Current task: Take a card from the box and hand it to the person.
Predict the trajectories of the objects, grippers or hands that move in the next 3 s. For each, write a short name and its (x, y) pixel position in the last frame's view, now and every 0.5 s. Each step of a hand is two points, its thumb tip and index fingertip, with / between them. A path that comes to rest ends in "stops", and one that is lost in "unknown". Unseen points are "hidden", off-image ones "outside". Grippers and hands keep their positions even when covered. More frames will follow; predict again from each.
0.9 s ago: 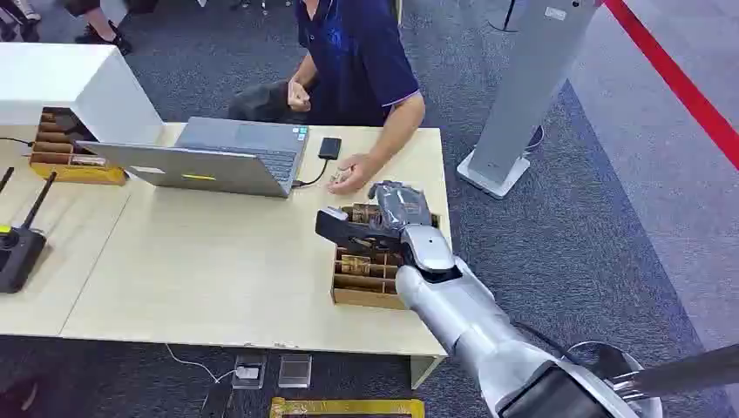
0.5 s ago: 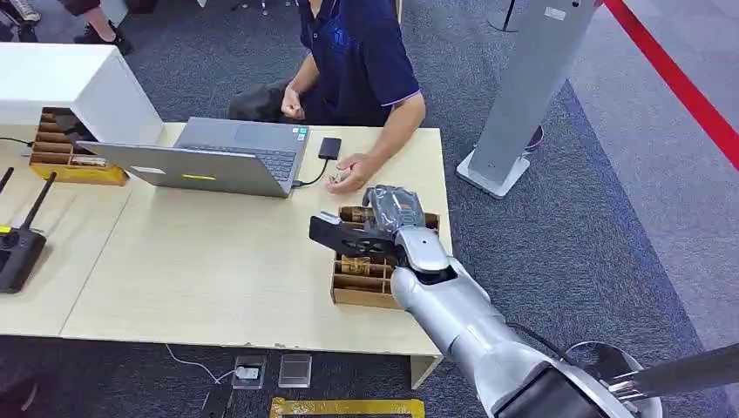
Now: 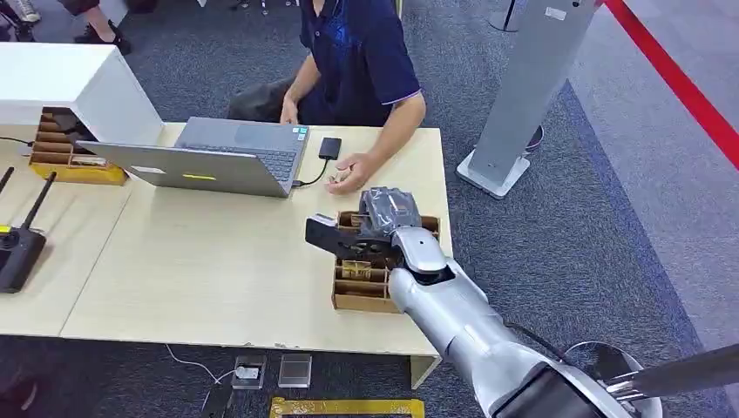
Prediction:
small printed card: (365, 219) (366, 225) (362, 213) (361, 172) (380, 136) hidden hidden
five-fingered robot hand: (365, 224)/(363, 211) (364, 226)/(363, 216) (361, 214)/(361, 205) (365, 175)/(367, 164) (386, 140)/(386, 125) (386, 153)/(383, 118) (386, 166)/(379, 110)
human hand on the left: (294, 120)/(289, 126) (304, 124)/(298, 130) (308, 127)/(301, 134) (309, 127)/(303, 135) (306, 127)/(299, 135) (289, 124)/(280, 134) (271, 122)/(261, 133)
human hand on the right: (337, 167)/(326, 186) (336, 169)/(326, 186) (337, 170)/(327, 187) (346, 170)/(336, 186) (367, 152)/(361, 169) (369, 159)/(364, 174) (371, 166)/(368, 179)

